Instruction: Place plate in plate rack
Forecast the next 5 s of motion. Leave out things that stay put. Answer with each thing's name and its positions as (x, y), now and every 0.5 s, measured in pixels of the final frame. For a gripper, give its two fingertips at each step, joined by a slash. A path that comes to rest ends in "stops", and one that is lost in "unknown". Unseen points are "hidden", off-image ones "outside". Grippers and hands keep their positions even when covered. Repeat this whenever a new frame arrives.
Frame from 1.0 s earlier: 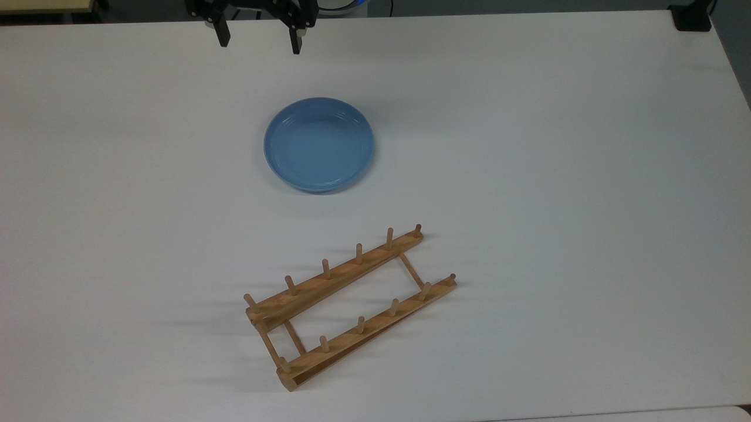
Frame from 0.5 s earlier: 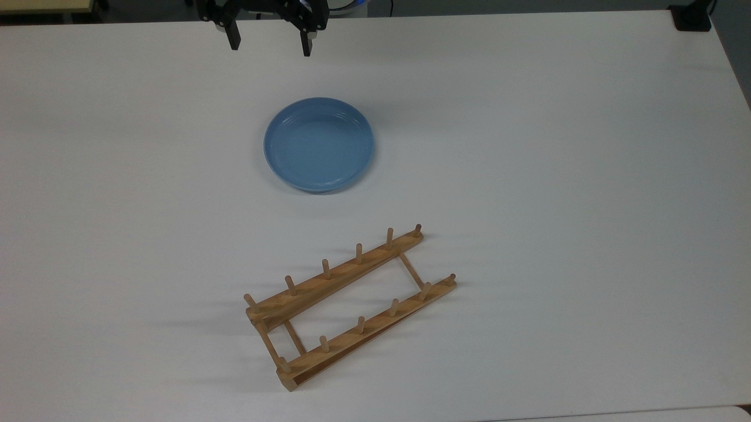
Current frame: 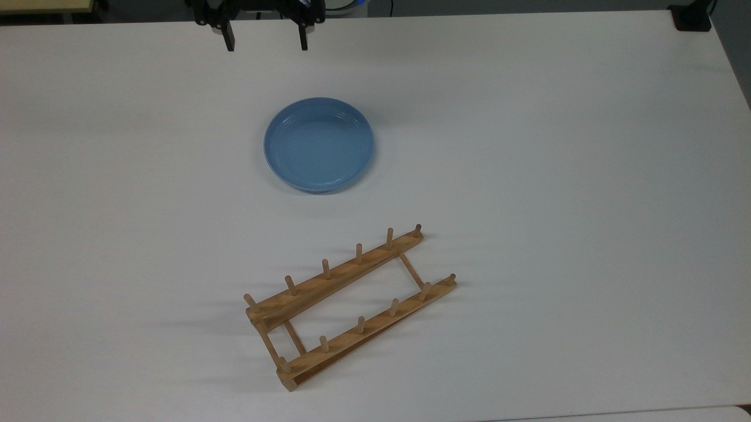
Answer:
blue plate: (319, 145) (319, 145) (319, 145) (319, 148) (318, 163) (304, 161) (242, 136) (215, 167) (274, 219) (285, 261) (305, 285)
gripper: (235, 48)/(301, 48) (226, 97)/(283, 89) (227, 150)/(277, 143) (235, 173)/(279, 167) (261, 174)/(266, 174) (251, 170)/(256, 170) (174, 123)/(178, 123) (139, 127)/(144, 128) (210, 157)/(214, 160) (231, 194)/(235, 196) (252, 218)/(256, 221)

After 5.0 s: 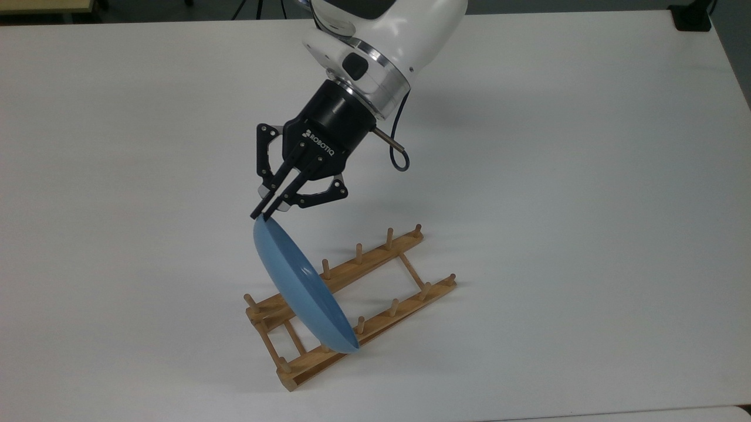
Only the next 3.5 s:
blue plate: (305, 285) (310, 289) (314, 293) (317, 297) stops
gripper: (252, 218)/(255, 221) (260, 226)/(263, 228) (268, 232)/(277, 239) (255, 215)/(296, 247) (250, 164)/(306, 210) (272, 66)/(323, 107) (264, 14)/(325, 36) (232, 18)/(300, 22)

